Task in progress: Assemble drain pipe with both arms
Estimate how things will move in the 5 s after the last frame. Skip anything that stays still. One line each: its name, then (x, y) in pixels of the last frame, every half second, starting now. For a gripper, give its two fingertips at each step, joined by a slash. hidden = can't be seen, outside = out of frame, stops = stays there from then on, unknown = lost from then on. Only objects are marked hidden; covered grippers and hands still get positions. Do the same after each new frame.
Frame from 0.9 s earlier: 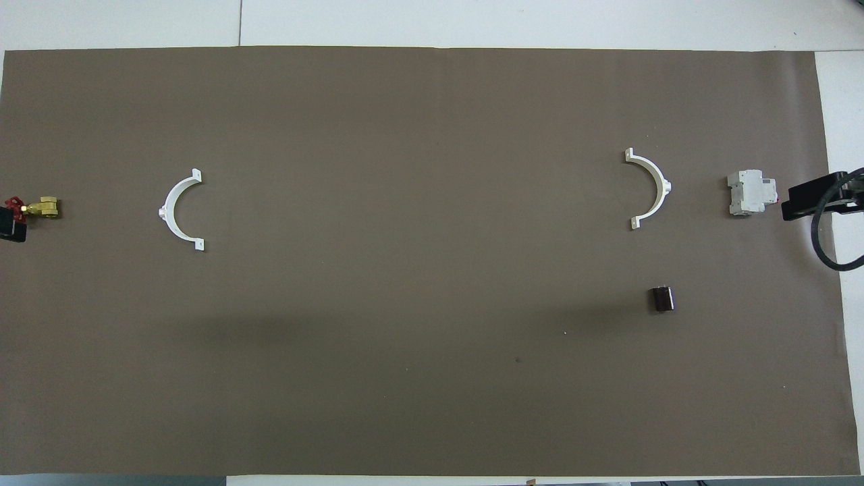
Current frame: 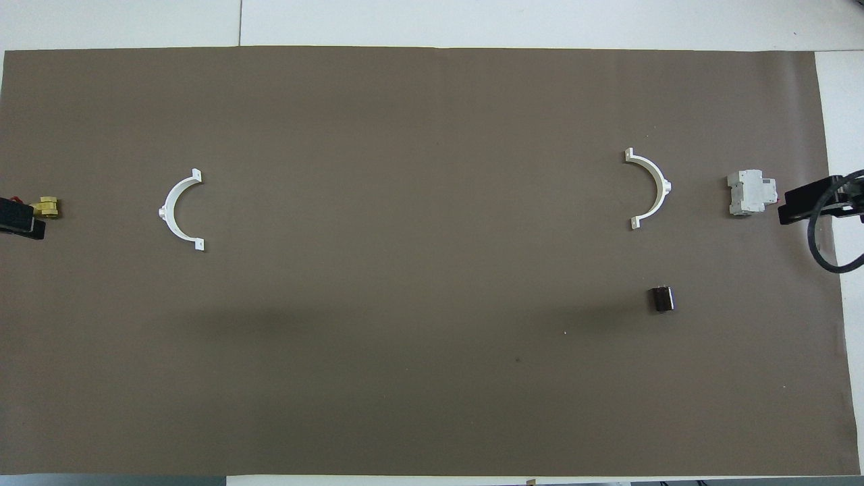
white half-ring pipe clamp: (182, 209) (182, 209) (182, 209) (182, 209) (182, 209) (182, 209) (182, 209) (182, 209) (177, 211) (191, 203) (255, 196)
white half-ring pipe clamp: (648, 189) (648, 189) (648, 189) (648, 189) (648, 189) (545, 184) (461, 189) (432, 204) (426, 211) stops
robot's left gripper: (35, 230)/outside (53, 230)/outside (53, 232)/outside (96, 215)/(30, 215) (161, 207)/(107, 206) (184, 208)/(137, 208) (177, 215)/(150, 216) (171, 213)/(151, 213) (161, 211)/(151, 211) (163, 203)/(153, 203) (238, 195)/(227, 196)
robot's right gripper: (853, 202)/(779, 207) (750, 161)/(693, 169) (688, 182)/(643, 189) (681, 180)/(648, 189) (666, 184)/(656, 186) (607, 159)/(596, 161) (469, 187)/(458, 188) (450, 201)/(440, 202) (447, 206)/(435, 208) (484, 178)/(437, 187) (681, 154)/(619, 161)

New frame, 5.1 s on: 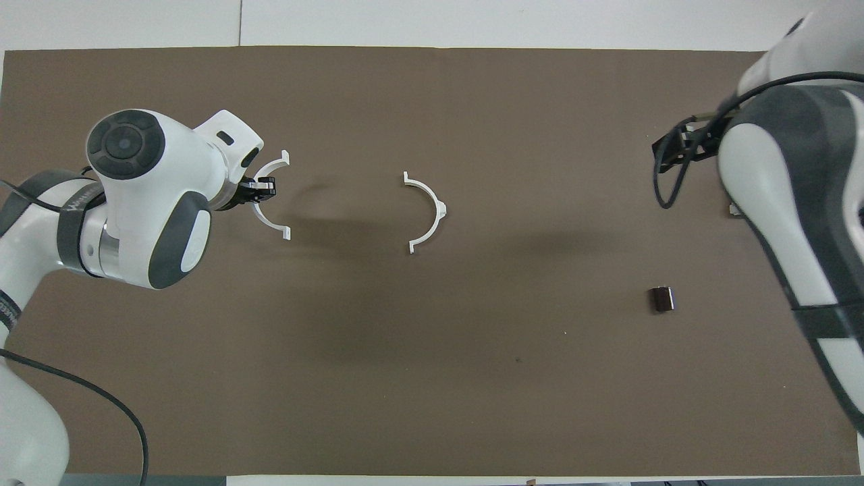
white half-ring pipe clamp: (269, 196) (355, 199) (379, 205) (383, 208) (386, 211) stops
robot's left gripper: (253, 195)/(242, 196) (342, 200)/(331, 202) (367, 206)/(357, 207) (374, 211)/(364, 212) (374, 213)/(364, 214) (376, 214)/(366, 215) (385, 213)/(361, 216) (383, 200)/(336, 208) (296, 174)/(244, 182) (242, 180)/(187, 186) (166, 188)/(106, 193)
robot's right gripper: (721, 157)/(657, 165) (817, 190)/(751, 198) (819, 209)/(748, 216) (826, 216)/(753, 223) (828, 216)/(755, 221) (829, 212)/(756, 217) (834, 208)/(761, 213) stops

